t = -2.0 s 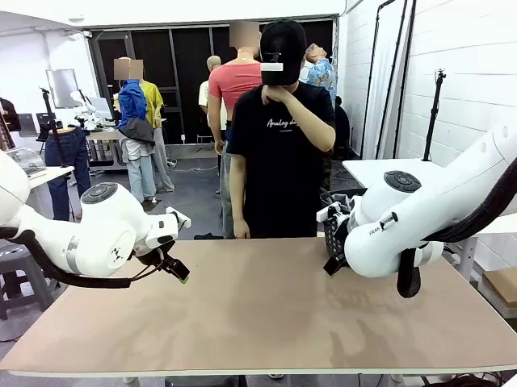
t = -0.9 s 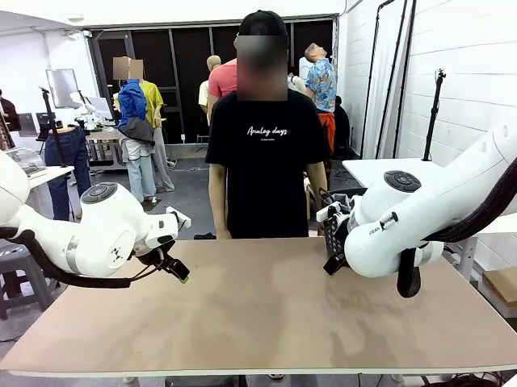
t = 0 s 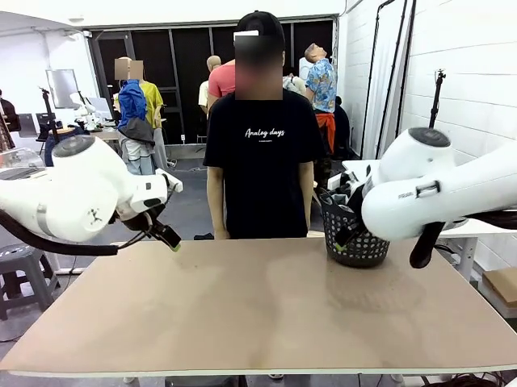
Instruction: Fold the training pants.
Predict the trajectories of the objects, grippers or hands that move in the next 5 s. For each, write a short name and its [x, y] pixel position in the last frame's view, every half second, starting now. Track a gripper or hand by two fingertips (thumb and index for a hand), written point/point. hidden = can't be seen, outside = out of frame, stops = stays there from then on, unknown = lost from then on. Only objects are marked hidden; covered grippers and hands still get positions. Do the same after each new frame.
gray training pants: [358, 224] [358, 224] [358, 224] [358, 224] [358, 224] [358, 224] [358, 224] [359, 224] [340, 206] [290, 162] [241, 118]
hand on the left: [229, 243]/[225, 252] [236, 242]/[231, 252] [246, 241]/[241, 251] [263, 231]/[259, 240] [301, 197]/[297, 205] [327, 201]/[327, 206] [352, 204]/[358, 207] [354, 210]/[360, 214] [333, 192]/[338, 194] [278, 138]/[278, 134] [223, 83]/[217, 75]
hand on the right: [305, 236]/[306, 246] [309, 236]/[310, 245] [319, 233]/[320, 243] [330, 229]/[332, 238] [333, 221]/[334, 231] [332, 220]/[334, 230] [331, 219]/[333, 229] [329, 219]/[330, 229] [324, 218]/[325, 229] [316, 216]/[318, 228] [309, 213]/[311, 227]
robot's left gripper: [177, 249]/[154, 235] [174, 232]/[150, 216] stops
robot's right gripper: [362, 234]/[339, 248] [370, 209]/[345, 224] [369, 205]/[344, 221] stops

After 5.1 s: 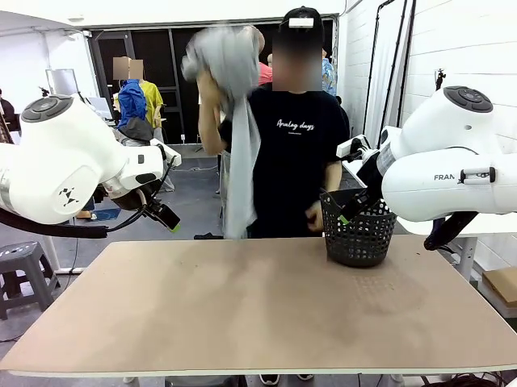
gray training pants: [231, 109] [250, 153] [262, 180] [262, 186] [259, 195] [258, 203] [259, 209] [256, 206] [247, 220] [246, 232] [256, 241]
hand on the left: [212, 73]/[205, 63] [240, 130]/[241, 130] [250, 164]/[255, 171] [237, 166]/[240, 174] [233, 170]/[228, 181] [232, 171]/[222, 184] [242, 157]/[238, 168] [234, 134]/[236, 144] [241, 126]/[244, 133] [242, 124]/[245, 131] [237, 130]/[242, 135]
hand on the right: [307, 213]/[309, 227] [289, 175]/[283, 188] [272, 149]/[263, 158] [264, 147]/[260, 151] [268, 152]/[264, 160] [271, 156]/[268, 166] [268, 152]/[265, 161] [284, 163]/[282, 172] [261, 143]/[256, 151] [255, 150]/[250, 158] [277, 161]/[275, 172]

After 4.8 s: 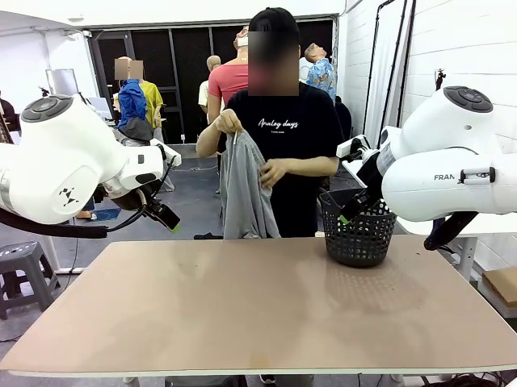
gray training pants: [249, 237] [267, 246] [265, 248] [269, 244] [270, 244] [269, 248] [269, 270] [268, 262] [260, 223] [252, 183] [253, 177]
hand on the left: [238, 124]/[241, 131] [237, 138]/[245, 143] [229, 143]/[226, 153] [232, 146]/[229, 156] [226, 148]/[227, 160] [226, 146]/[225, 159] [227, 176]/[227, 184] [223, 164]/[226, 174] [202, 105]/[206, 121] [182, 46]/[186, 68] [198, 41]/[200, 59]
hand on the right: [263, 168]/[260, 179] [298, 151]/[297, 160] [298, 149]/[296, 159] [307, 135]/[302, 148] [309, 135]/[304, 146] [313, 146]/[309, 158] [311, 178]/[306, 188] [309, 168]/[302, 179] [305, 110]/[298, 125] [301, 52]/[294, 72] [289, 48]/[282, 65]

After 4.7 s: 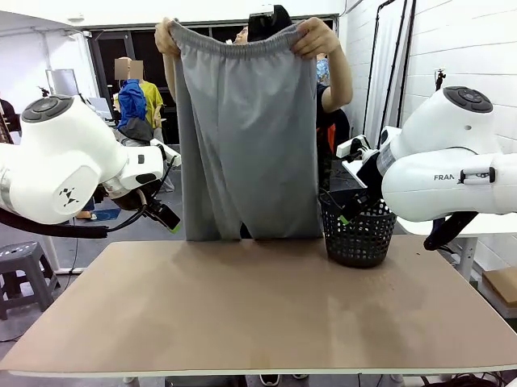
gray training pants: [249, 168] [256, 184] [264, 195] [271, 199] [274, 201] [271, 203] [263, 200] [260, 198] [258, 199] [257, 197] [249, 182]
hand on the left: [174, 23]/[178, 47] [215, 53]/[216, 66] [243, 76]/[243, 82] [247, 84]/[252, 89] [242, 96]/[251, 103] [239, 106]/[246, 120] [238, 90]/[243, 103] [234, 80]/[238, 89] [238, 86]/[244, 94] [246, 82]/[249, 92] [251, 64]/[249, 76]
hand on the right: [299, 28]/[292, 50] [283, 62]/[276, 76] [274, 82]/[266, 91] [276, 83]/[267, 90] [278, 86]/[271, 93] [280, 89]/[273, 99] [279, 89]/[271, 99] [279, 90]/[270, 98] [273, 92]/[262, 98] [278, 108]/[272, 115] [281, 177]/[277, 189]

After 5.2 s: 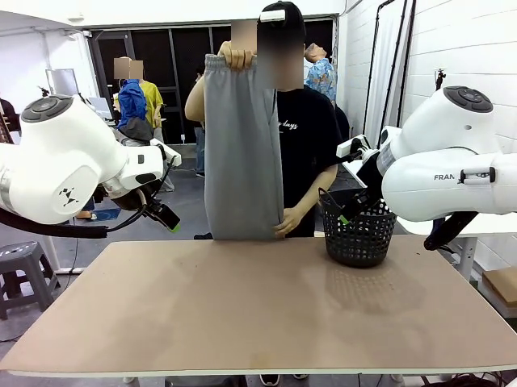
gray training pants: [243, 173] [246, 176] [253, 196] [259, 216] [253, 209] [247, 202] [252, 194] [256, 185] [261, 187] [262, 189] [263, 192]
hand on the left: [254, 56]/[249, 68] [251, 59]/[247, 73] [248, 90]/[246, 103] [244, 121]/[246, 133] [252, 114]/[253, 127] [260, 107]/[261, 121] [273, 99]/[269, 113] [288, 92]/[270, 106] [309, 103]/[278, 116] [308, 110]/[276, 121] [311, 116]/[280, 126]
hand on the right: [279, 217]/[273, 230] [283, 219]/[275, 236] [277, 171]/[270, 184] [271, 122]/[264, 132] [289, 131]/[287, 145] [307, 141]/[309, 158] [322, 224]/[325, 234] [330, 223]/[333, 232] [335, 222]/[338, 231] [337, 222]/[339, 231] outside

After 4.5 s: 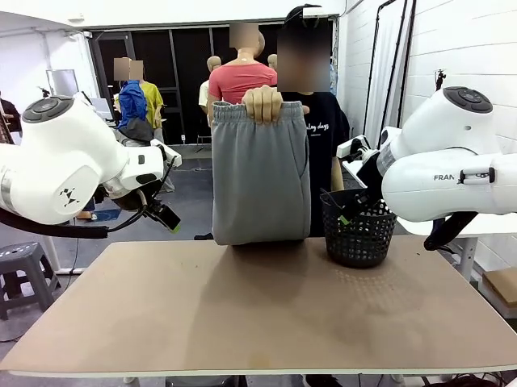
gray training pants: [262, 189] [263, 192] [264, 194] [266, 196] [267, 196] [267, 196] [267, 197] [269, 198] stops
hand on the left: [308, 110]/[276, 121] [311, 116]/[280, 126] [315, 121]/[284, 131] [318, 127]/[288, 135] [319, 129]/[291, 134] [320, 129]/[292, 134] [319, 130]/[293, 134] [314, 130]/[296, 135] [309, 131]/[299, 137] stops
robot's left gripper: [175, 229]/[150, 213] [174, 230]/[150, 212] [153, 230]/[144, 202] [156, 244]/[156, 217] [157, 241]/[157, 213] [166, 233]/[168, 206] [186, 228]/[191, 202] [202, 220]/[203, 197] [210, 211]/[213, 189] [210, 212]/[213, 191] [222, 207]/[225, 186]
robot's right gripper: [369, 205]/[344, 220] [368, 204]/[344, 220] [366, 197]/[355, 222] [365, 205]/[362, 232] [365, 203]/[362, 230] [350, 198]/[347, 224] [338, 197]/[336, 222] [335, 186]/[331, 209] [327, 183]/[324, 204] [326, 187]/[323, 207] [314, 184]/[311, 204]

